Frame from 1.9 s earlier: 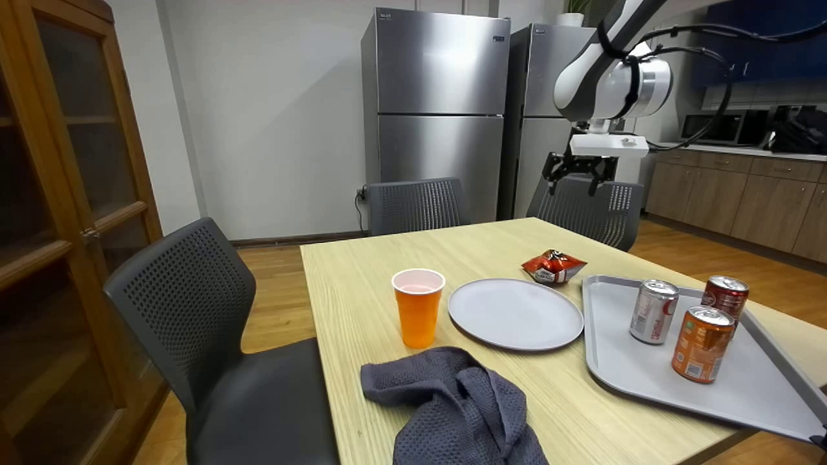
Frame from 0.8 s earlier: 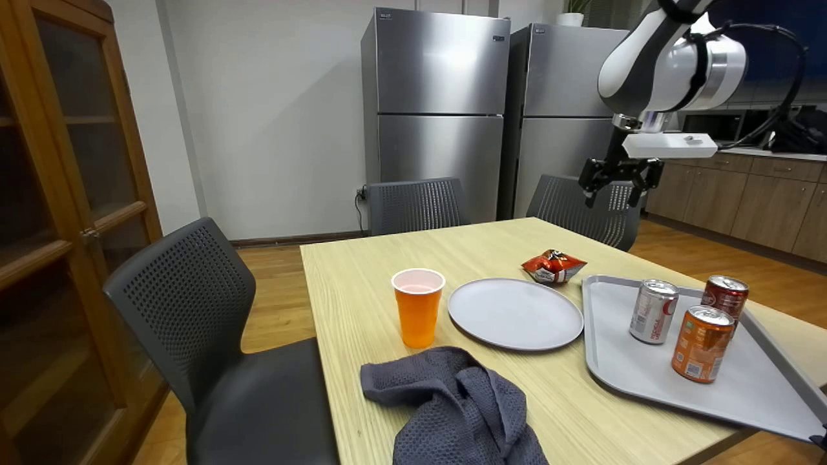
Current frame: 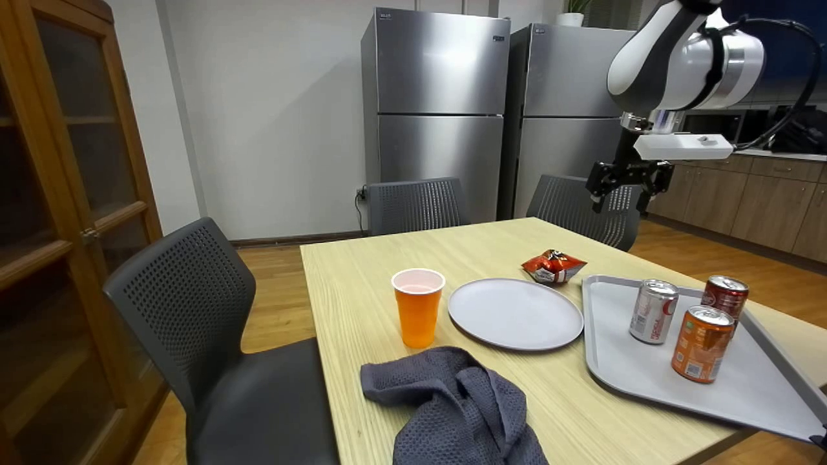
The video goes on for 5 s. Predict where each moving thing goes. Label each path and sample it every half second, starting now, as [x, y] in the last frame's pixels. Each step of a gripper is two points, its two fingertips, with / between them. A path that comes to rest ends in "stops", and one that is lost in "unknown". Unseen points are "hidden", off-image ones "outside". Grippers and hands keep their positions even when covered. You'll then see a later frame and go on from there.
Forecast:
gripper: [638, 210]/[599, 213] [641, 214]/[602, 217] [657, 215]/[616, 218] [675, 229]/[633, 232] [686, 244]/[643, 247] [689, 265]/[646, 269] [686, 275]/[643, 280] [678, 281]/[637, 287] [673, 289]/[632, 295] stops

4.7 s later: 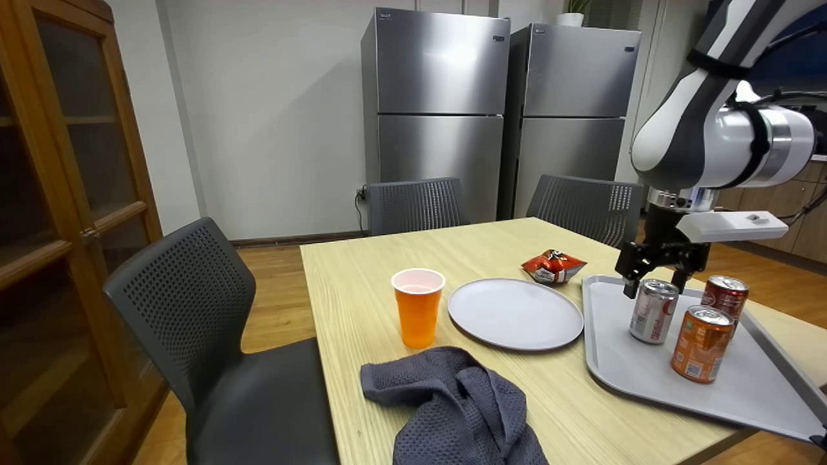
silver soda can: [654, 311] [654, 311] [654, 311] [654, 311] [654, 311] [653, 311] [651, 311] [630, 297] [600, 284] [575, 279] [549, 274]
gripper: [673, 291]/[632, 297] [673, 291]/[632, 297] [673, 291]/[632, 297] [673, 291]/[632, 297] [674, 294]/[633, 300] [671, 299]/[636, 305] [667, 303]/[640, 307] [647, 290]/[622, 295] [602, 269]/[580, 275] [571, 263]/[552, 269] [555, 262]/[540, 270]

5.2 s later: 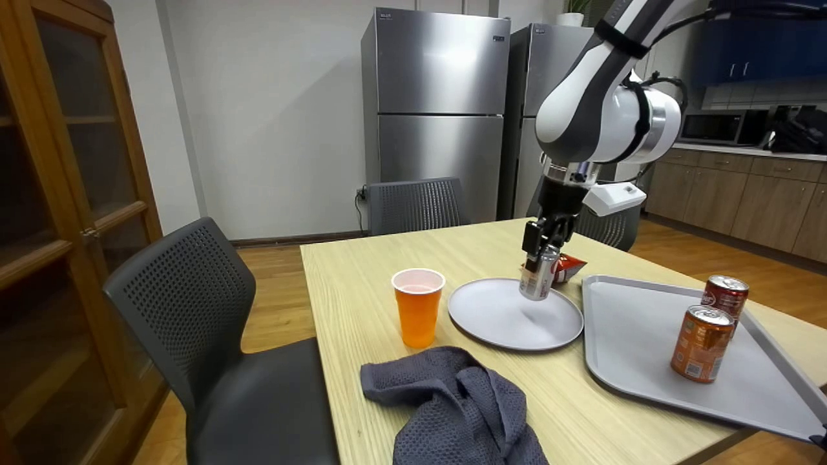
silver soda can: [539, 273] [518, 276] [501, 281] [492, 284] stops
gripper: [548, 262]/[533, 270] [526, 265]/[512, 275] [509, 271]/[494, 280] [501, 273]/[485, 283] [502, 270]/[482, 281] [505, 253]/[480, 265] [520, 234]/[494, 244] [565, 236]/[536, 246] [580, 238]/[551, 248] [580, 238]/[549, 246] [604, 225]/[567, 227]

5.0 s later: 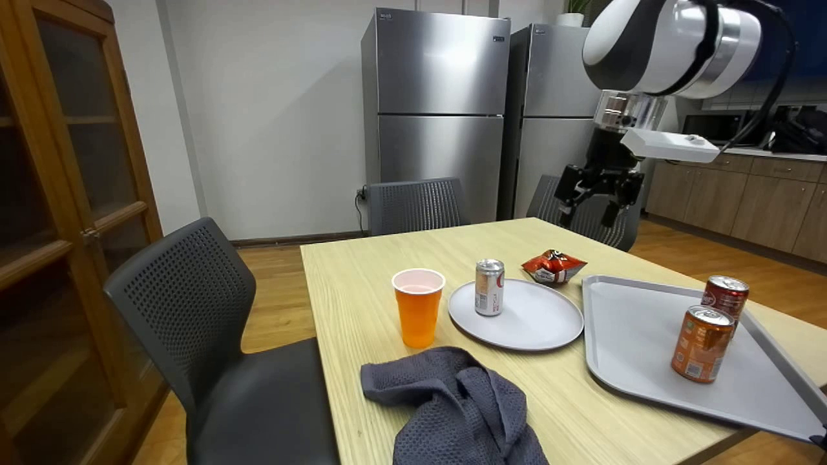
gripper: [604, 225]/[567, 227] [647, 225]/[605, 228] [672, 247]/[625, 249] [699, 264]/[649, 265] [724, 282]/[670, 283] [730, 298]/[674, 299] [730, 313]/[674, 314] [734, 326]/[677, 327] [733, 325]/[676, 327] [723, 329]/[682, 330] [721, 329]/[683, 329]

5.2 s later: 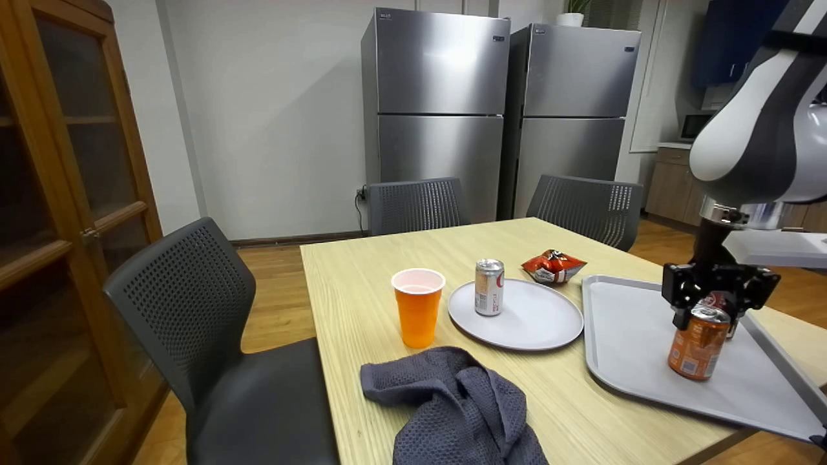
orange soda can: [699, 342] [686, 310] [659, 283] [617, 268] [577, 266] [553, 281] [548, 293] [542, 300] [536, 307] stops
gripper: [720, 327]/[682, 327] [708, 297]/[671, 296] [679, 271]/[644, 270] [636, 253]/[603, 253] [594, 255]/[563, 255] [569, 268]/[539, 270] [562, 280]/[535, 284] [552, 287]/[527, 292] [549, 291]/[524, 297] [552, 289]/[520, 296] [552, 272]/[514, 280]

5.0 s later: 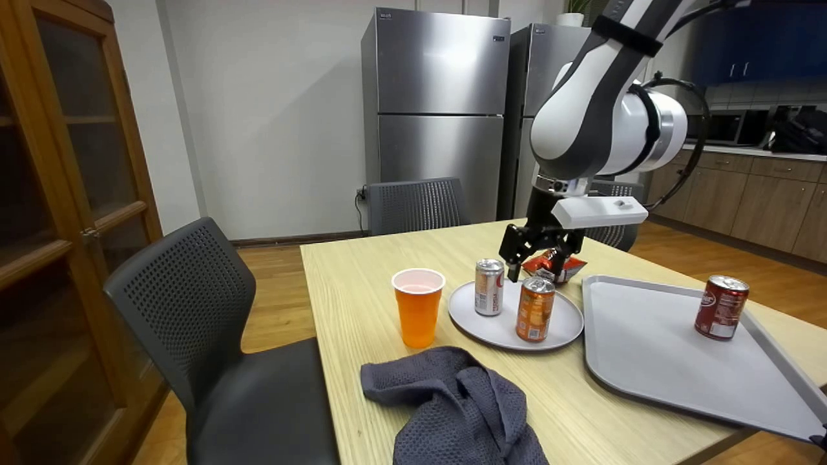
gripper: [552, 272]/[514, 280] [565, 245]/[525, 250] [598, 229]/[562, 235] [644, 226]/[611, 232] [649, 227]/[616, 234] [649, 227]/[616, 234] [672, 230]/[637, 235] [709, 236]/[670, 240] [729, 248]/[687, 252] [737, 263]/[695, 268] [744, 271]/[703, 276]

